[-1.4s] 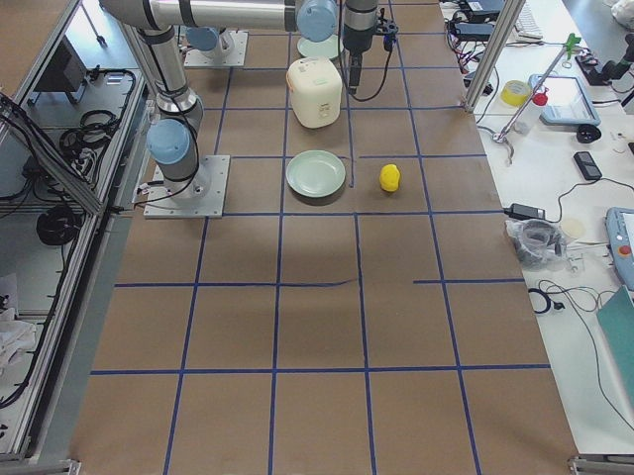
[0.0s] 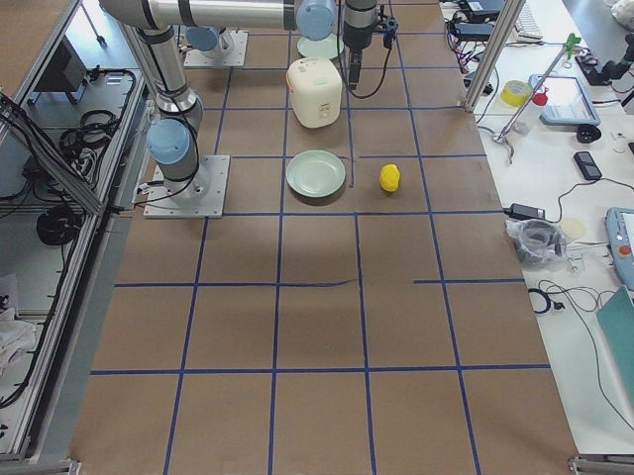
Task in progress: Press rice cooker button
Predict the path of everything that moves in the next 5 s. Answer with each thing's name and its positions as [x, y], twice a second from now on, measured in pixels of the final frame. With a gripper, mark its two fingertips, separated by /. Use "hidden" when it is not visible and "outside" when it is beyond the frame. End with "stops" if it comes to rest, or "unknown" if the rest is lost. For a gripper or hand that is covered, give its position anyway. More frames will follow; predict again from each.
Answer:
cream rice cooker lid: [313, 72] [313, 72] [313, 72] [313, 72] [313, 72] [313, 72] [313, 72] [313, 72] [313, 71] [311, 62] [307, 44]
black robot gripper: [353, 89]/[353, 87] [351, 84]/[351, 82] [350, 79]/[350, 77] [343, 72]/[343, 70] [336, 70]/[335, 68] [331, 75]/[330, 73] [326, 80]/[325, 78] [323, 81]/[322, 79] [324, 80]/[323, 78] [330, 72]/[329, 70] [341, 60]/[341, 58]

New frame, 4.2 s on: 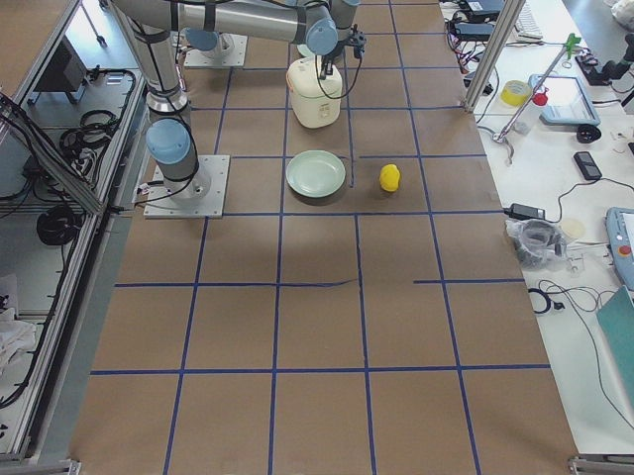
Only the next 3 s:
cream rice cooker lid: [313, 71] [309, 54] [306, 38] stops
black robot gripper: [324, 79]/[323, 77] [335, 67]/[334, 65] [345, 56]/[345, 54] [348, 68]/[348, 66] [351, 79]/[351, 77] [353, 87]/[353, 85] [353, 88]/[353, 86]

